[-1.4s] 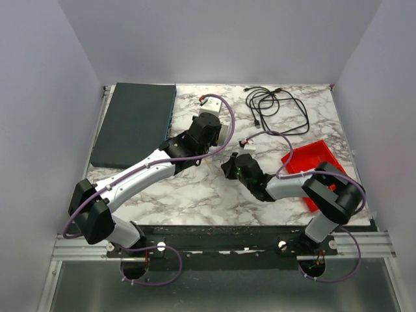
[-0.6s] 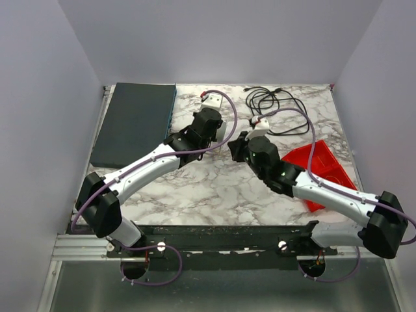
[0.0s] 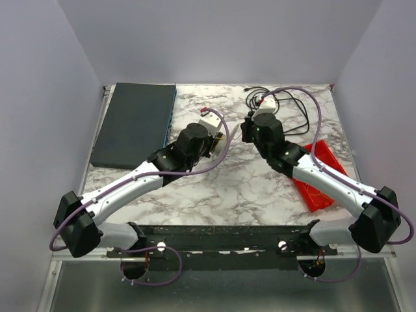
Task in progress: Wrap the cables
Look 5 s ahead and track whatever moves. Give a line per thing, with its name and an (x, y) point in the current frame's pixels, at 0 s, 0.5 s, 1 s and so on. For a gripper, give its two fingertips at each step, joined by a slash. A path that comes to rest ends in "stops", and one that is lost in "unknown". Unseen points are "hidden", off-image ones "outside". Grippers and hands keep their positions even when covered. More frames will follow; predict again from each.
white plastic spool: (221, 141) (217, 141) (213, 142) (213, 139) (216, 134) (221, 127) (228, 127) (229, 133) (229, 135) (229, 133) (227, 137)
robot's left gripper: (209, 137)/(209, 137) (205, 137)/(205, 137) (202, 132)/(202, 132) (201, 128)/(201, 128) (200, 127)/(200, 127) (203, 119)/(203, 119) (218, 115)/(218, 115) (221, 118)/(221, 118) (220, 118)/(220, 118) (219, 120)/(219, 120) (218, 128)/(218, 128)
robot's right gripper: (244, 124)/(244, 124) (240, 131)/(243, 131) (232, 142)/(235, 142) (230, 149)/(231, 149) (230, 156)/(230, 156) (231, 162)/(231, 162) (232, 160)/(232, 160) (232, 161)/(232, 161) (229, 163)/(229, 163) (230, 163)/(230, 163) (228, 167)/(229, 167)

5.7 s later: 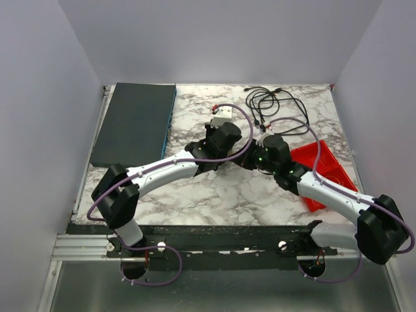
white plastic spool: (224, 144) (223, 146) (216, 144) (213, 151) (214, 155) (216, 157) (218, 159) stops
robot's left gripper: (216, 133)/(216, 133) (218, 133)/(218, 133) (221, 140)/(221, 140) (226, 155)/(226, 155) (228, 164)/(228, 164) (232, 169)/(233, 169) (236, 172)/(238, 173) (238, 170)/(248, 175) (233, 171)/(250, 182) (223, 153)/(244, 162) (203, 142)/(225, 146)
robot's right gripper: (230, 156)/(230, 156) (227, 142)/(227, 142) (224, 142)/(225, 142) (227, 153)/(227, 153) (227, 156)/(227, 156) (231, 157)/(231, 157) (237, 160)/(238, 160) (246, 161)/(251, 164) (248, 147)/(259, 154) (251, 136)/(267, 145) (255, 134)/(272, 142)

